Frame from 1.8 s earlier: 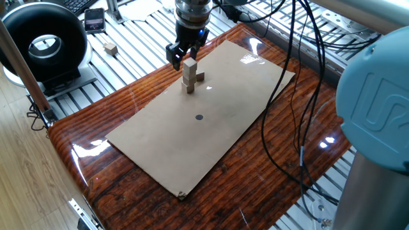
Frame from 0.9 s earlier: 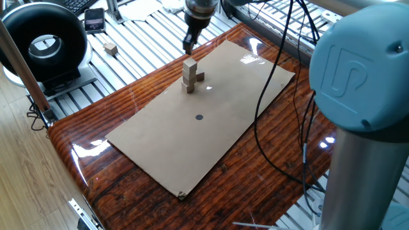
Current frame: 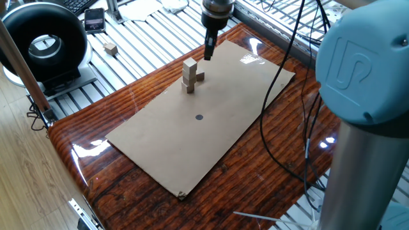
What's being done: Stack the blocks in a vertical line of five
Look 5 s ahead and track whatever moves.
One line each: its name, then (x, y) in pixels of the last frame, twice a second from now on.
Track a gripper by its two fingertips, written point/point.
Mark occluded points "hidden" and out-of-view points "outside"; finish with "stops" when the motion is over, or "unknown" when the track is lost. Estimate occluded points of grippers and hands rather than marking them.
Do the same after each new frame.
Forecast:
gripper: (206, 60)/(208, 49) (211, 68)/(211, 57) (209, 72)/(208, 61) (204, 75)/(203, 64) (203, 77)/(202, 66) (202, 77)/(201, 69) (202, 77)/(201, 68) (202, 77)/(201, 66) (201, 77)/(200, 67) (201, 77)/(200, 67) (201, 74)/(200, 70)

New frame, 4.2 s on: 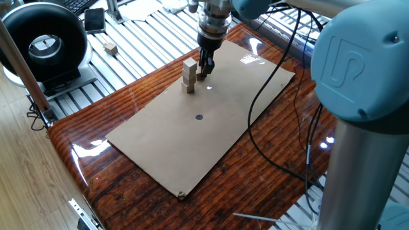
small wooden cube: (201, 75) (201, 74) (202, 74) (205, 70) (209, 63) (214, 56) (210, 52) (200, 50) (195, 54) stops
gripper: (201, 77)/(200, 67) (201, 76)/(200, 67) (201, 74)/(200, 71) (204, 68)/(204, 68) (216, 62)/(216, 61) (221, 54)/(221, 54) (210, 51)/(210, 51) (198, 48)/(198, 48) (195, 54)/(195, 54) stops

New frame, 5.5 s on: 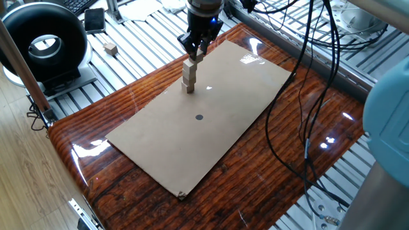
gripper: (197, 55)/(197, 55) (195, 53)/(195, 53) (193, 48)/(193, 48) (193, 43)/(193, 42) (192, 44)/(193, 43) (191, 47)/(191, 47) (192, 51)/(193, 51) (193, 53)/(193, 53) stops

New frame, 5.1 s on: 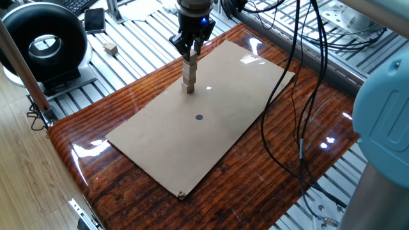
gripper: (191, 56)/(191, 56) (192, 57)/(193, 56) (193, 57)/(193, 57) (191, 57)/(192, 56) (191, 56)/(192, 56) (189, 58)/(193, 56) (187, 59)/(194, 55) (183, 60)/(196, 53) (183, 60)/(196, 52) (184, 55)/(197, 47) (190, 42)/(190, 42)

